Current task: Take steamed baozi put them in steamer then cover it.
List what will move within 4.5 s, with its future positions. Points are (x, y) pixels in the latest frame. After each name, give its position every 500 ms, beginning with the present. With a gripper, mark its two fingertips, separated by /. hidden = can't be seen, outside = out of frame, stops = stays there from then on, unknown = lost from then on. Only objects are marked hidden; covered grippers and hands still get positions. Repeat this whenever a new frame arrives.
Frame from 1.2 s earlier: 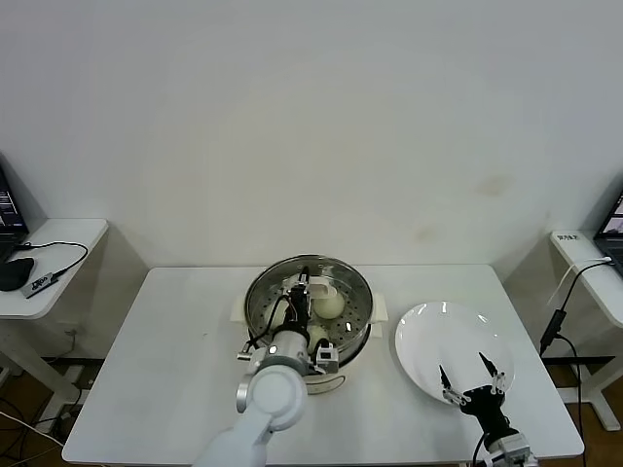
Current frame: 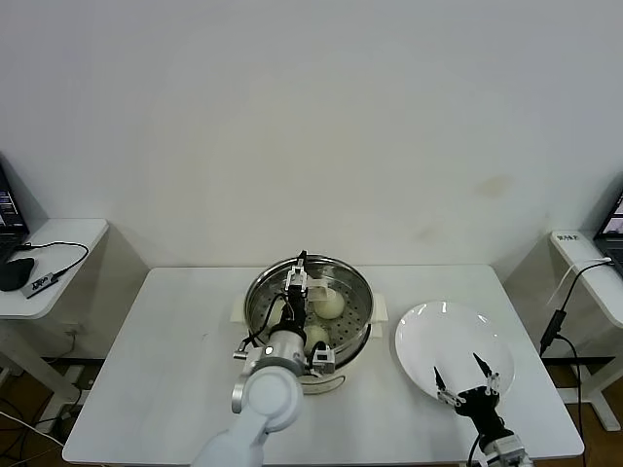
robot's left gripper: (307, 254)/(309, 281) (311, 263)/(311, 276) (315, 268)/(315, 270) (310, 270)/(311, 272) (312, 272)/(312, 274) (313, 267)/(314, 279) (306, 269)/(312, 297) (257, 289)/(284, 317) (170, 341)/(216, 350) (146, 376)/(192, 378)
robot's right gripper: (478, 358)/(440, 369) (477, 357)/(439, 369) (477, 358)/(439, 370) (476, 358)/(438, 370) (475, 359)/(438, 371) (475, 360)/(437, 372) (474, 361)/(437, 373) (479, 362)/(440, 374) (473, 370)/(434, 383) (468, 374)/(429, 387)

